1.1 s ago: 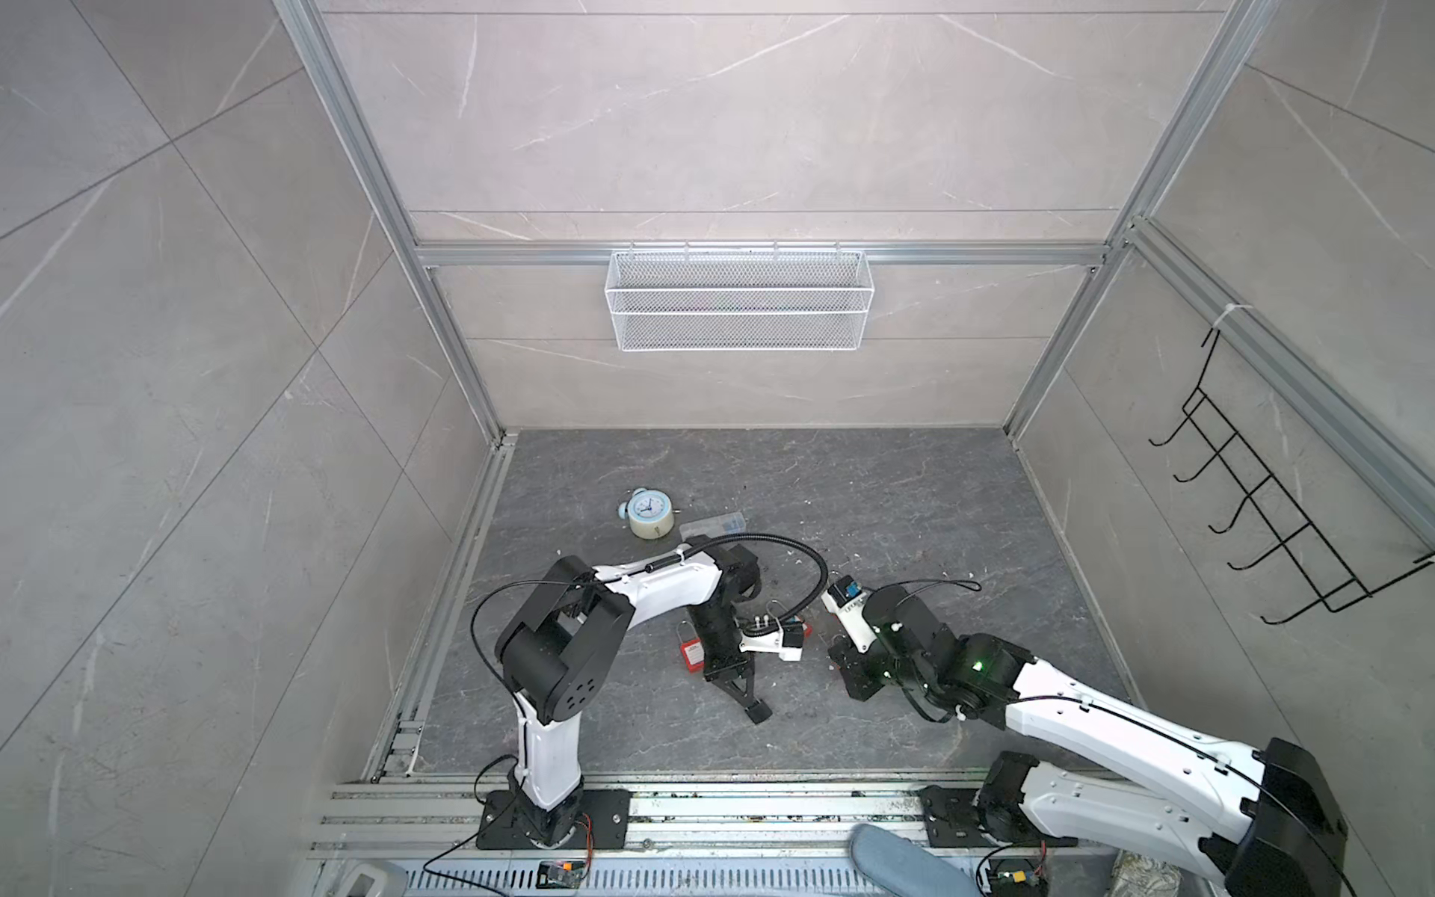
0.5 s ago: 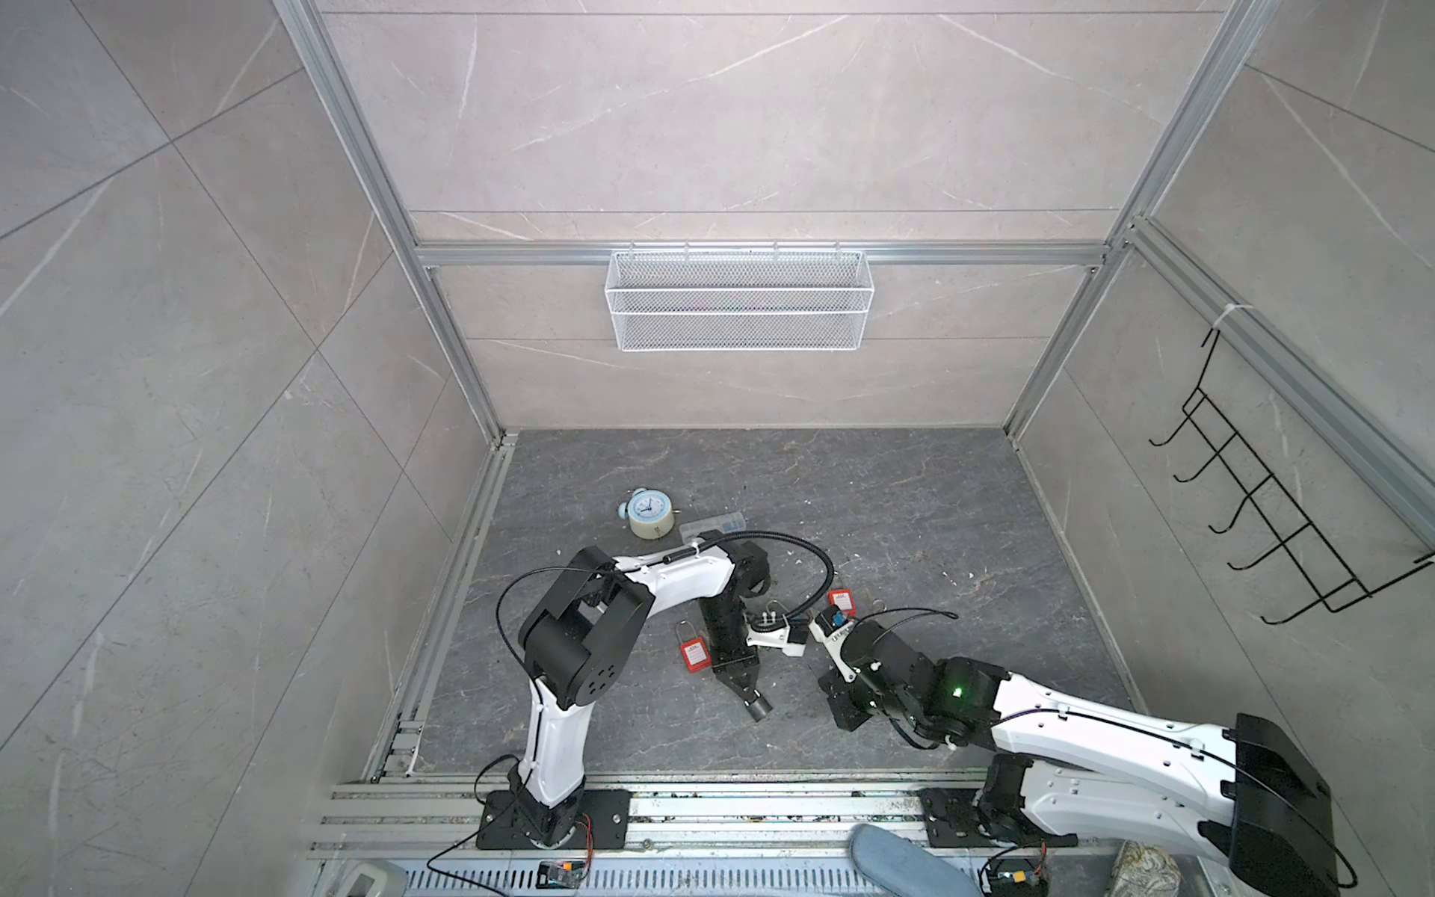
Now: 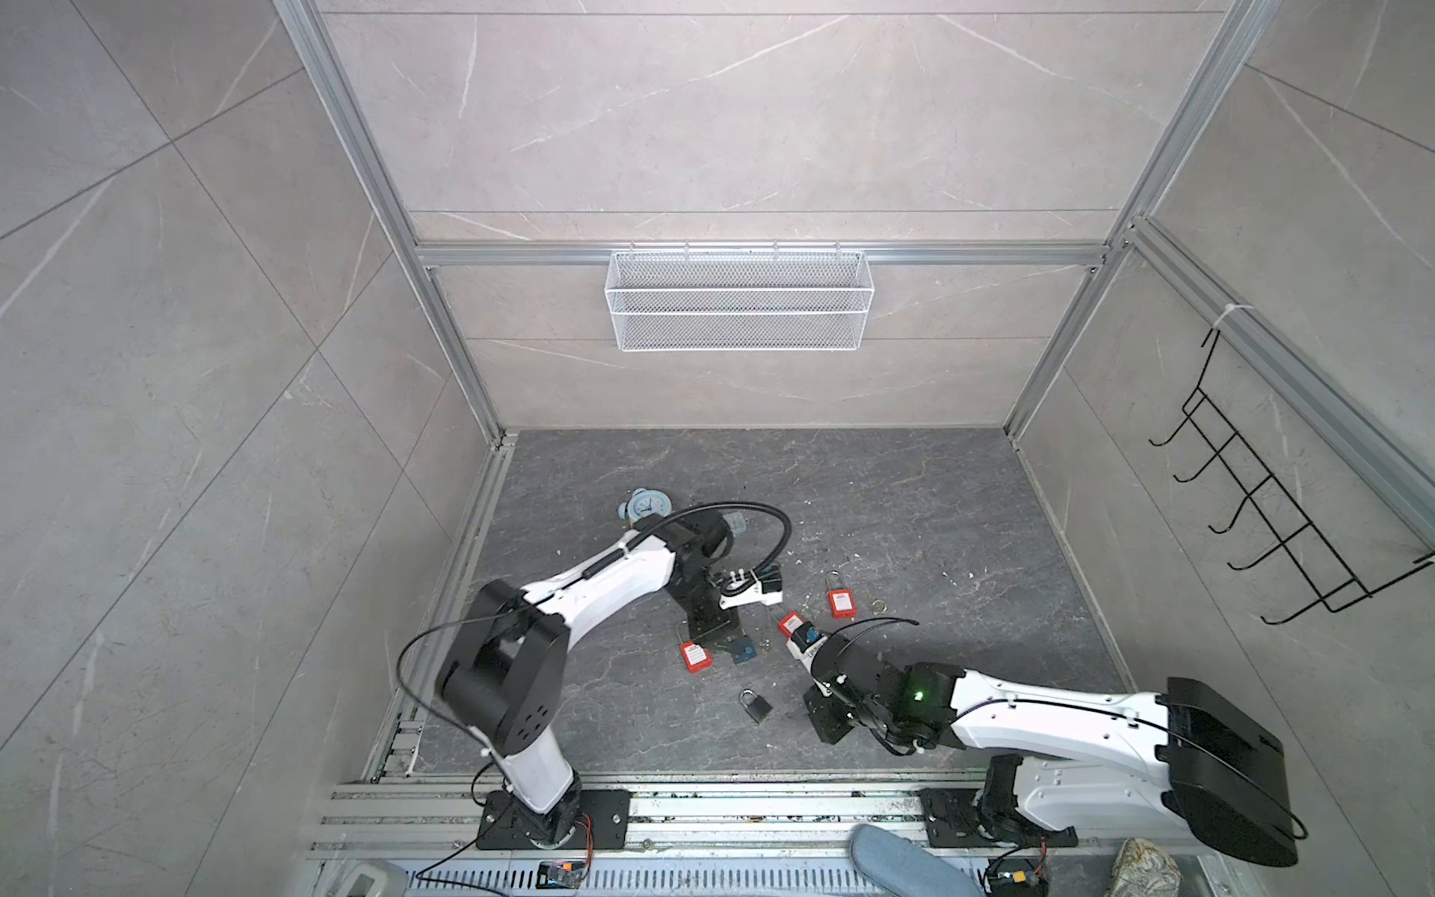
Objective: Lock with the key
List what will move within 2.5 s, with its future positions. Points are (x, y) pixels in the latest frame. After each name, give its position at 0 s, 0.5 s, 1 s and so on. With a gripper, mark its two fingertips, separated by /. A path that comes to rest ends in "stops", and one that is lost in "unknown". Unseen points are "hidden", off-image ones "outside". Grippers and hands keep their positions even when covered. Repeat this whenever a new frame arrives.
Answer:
left gripper: (704, 646)/(735, 635) (653, 647)/(682, 645) (592, 630)/(638, 631) (512, 596)/(593, 582) (528, 585)/(605, 575) (520, 574)/(599, 563)
right gripper: (825, 740)/(809, 700) (795, 729)/(775, 694) (814, 671)/(822, 650) (885, 570)/(958, 567) (909, 561)/(981, 562) (906, 554)/(980, 556)

